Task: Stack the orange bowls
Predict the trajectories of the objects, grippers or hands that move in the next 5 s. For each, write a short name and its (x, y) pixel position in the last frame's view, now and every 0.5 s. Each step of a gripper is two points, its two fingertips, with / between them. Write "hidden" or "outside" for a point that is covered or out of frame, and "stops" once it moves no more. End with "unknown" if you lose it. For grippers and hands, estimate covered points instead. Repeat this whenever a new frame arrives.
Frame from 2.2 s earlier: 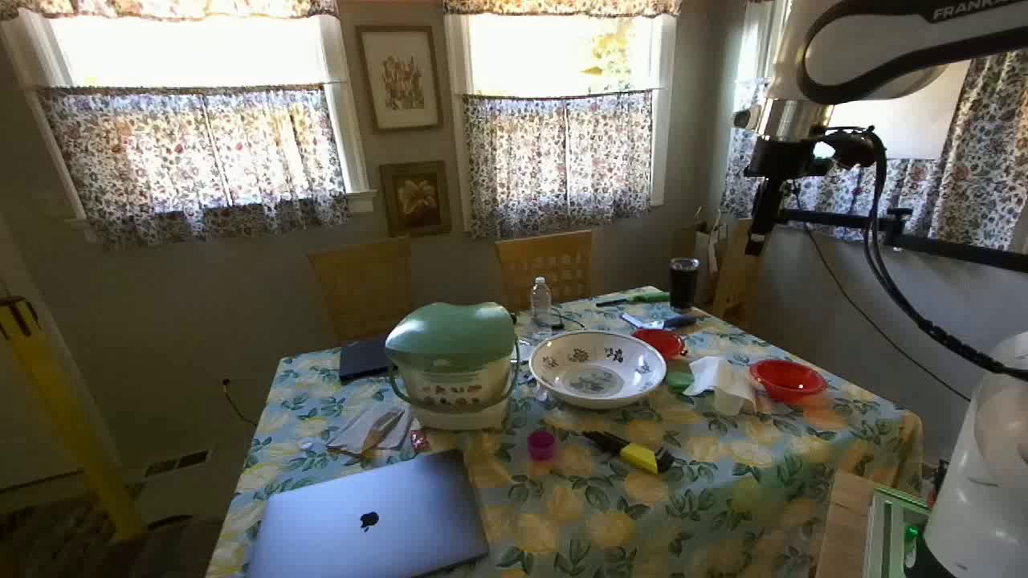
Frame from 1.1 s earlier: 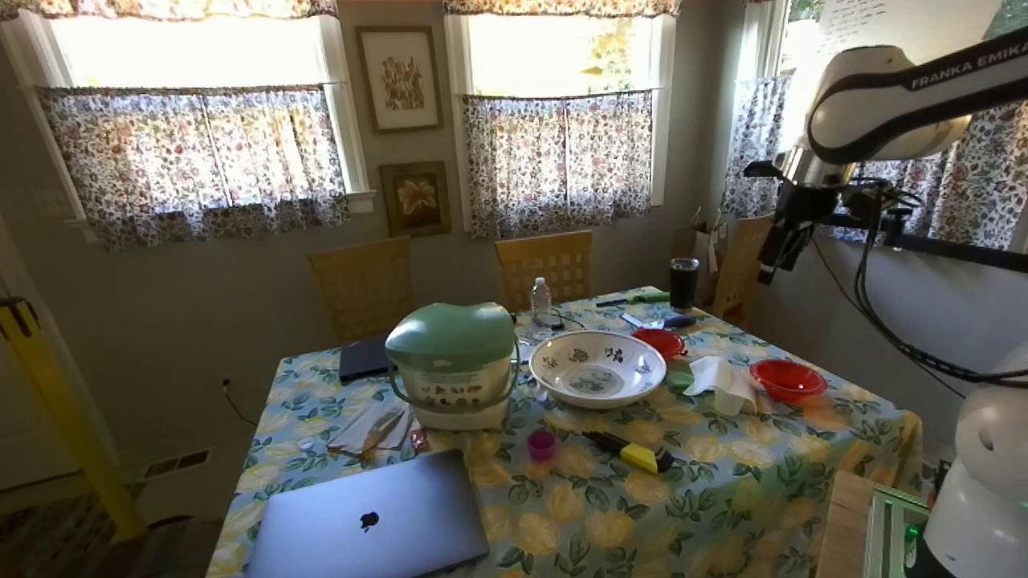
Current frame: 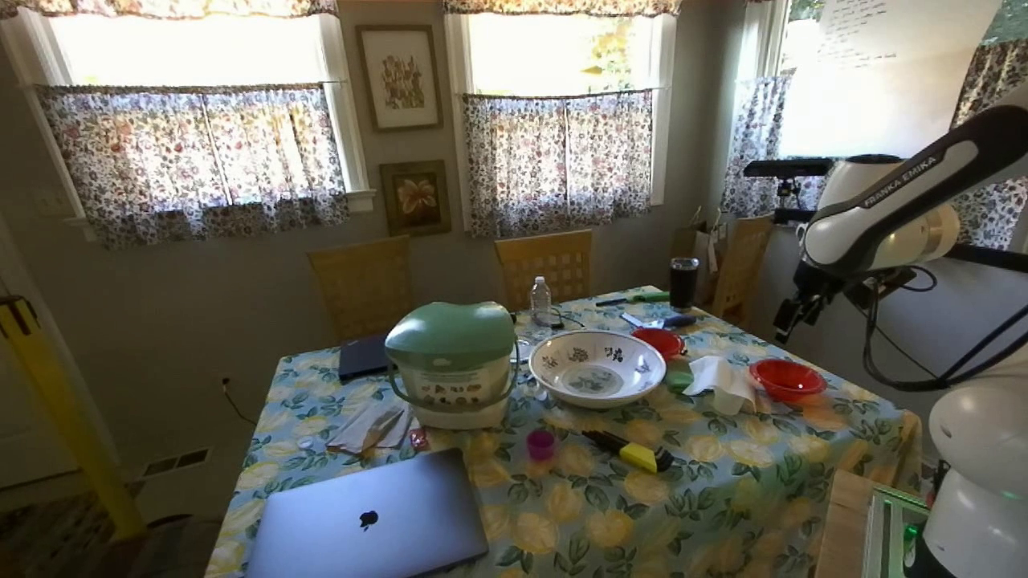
gripper: (809, 323)/(782, 340) (810, 336)/(782, 352) (774, 349)/(750, 366) (803, 372)/(782, 390) (821, 365)/(799, 387) (817, 365)/(796, 387) (799, 360)/(780, 383) (789, 367)/(771, 391) (793, 382)/(775, 405) (789, 386)/(776, 401) (779, 376)/(773, 386)

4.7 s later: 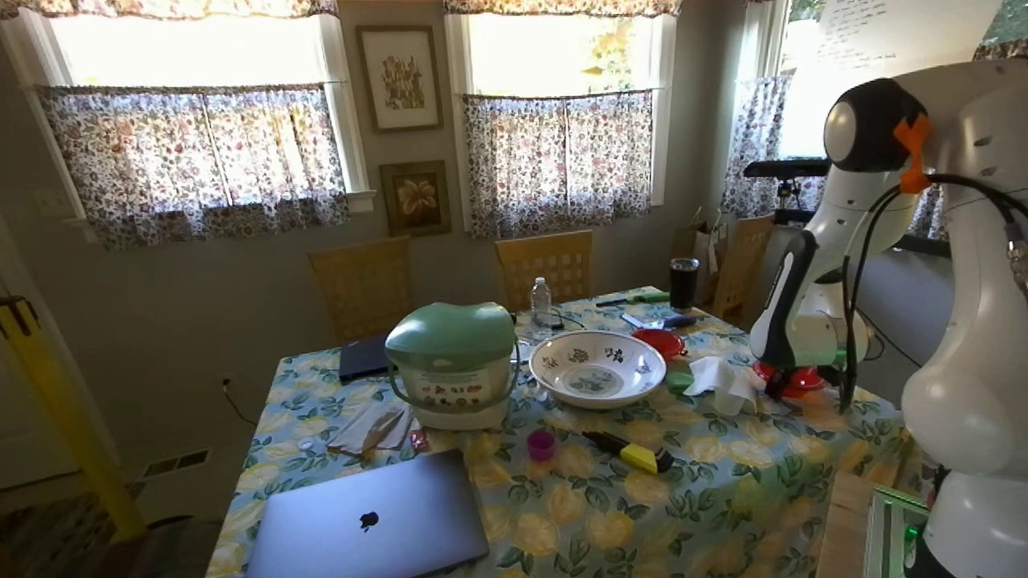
orange bowl: (787, 379) (790, 368) (783, 346) (757, 328) (725, 310) (692, 293) (677, 295) (666, 303) (661, 315) (660, 330) (659, 341)
gripper: (785, 381)/(774, 397) (776, 371)/(773, 377) (770, 359)/(769, 360) (743, 303)/(742, 305) (698, 278)/(697, 279) (672, 295)/(671, 297) (672, 296)/(671, 297) (654, 305)/(653, 306) (641, 321)/(640, 322) (644, 331)/(642, 334) (640, 316)/(629, 329)

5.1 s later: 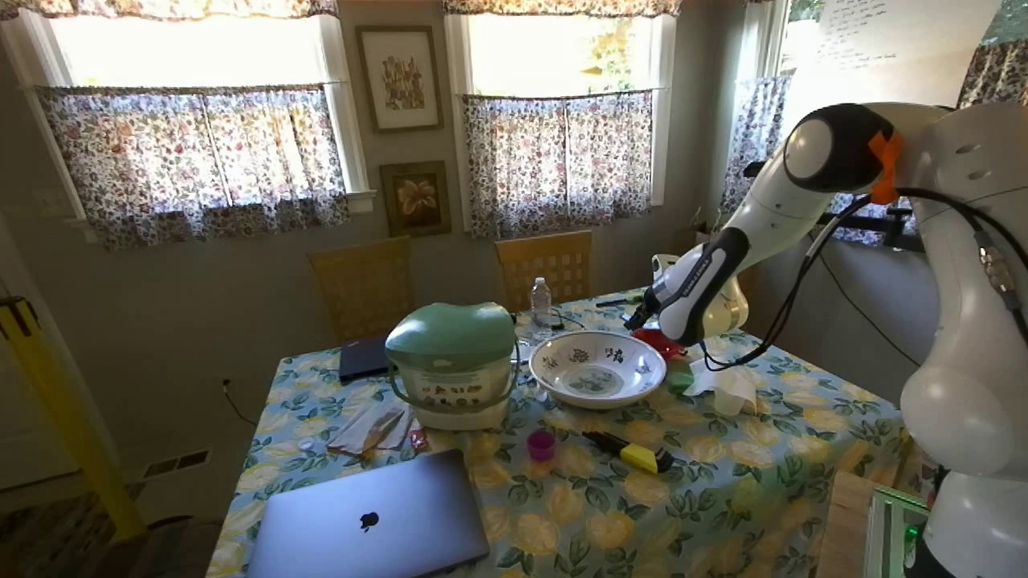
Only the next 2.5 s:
gripper: (639, 311)/(627, 326) (653, 290)/(637, 312) (662, 298)/(646, 316) (684, 297)/(663, 309) (677, 279)/(645, 284) (659, 289)/(623, 292)

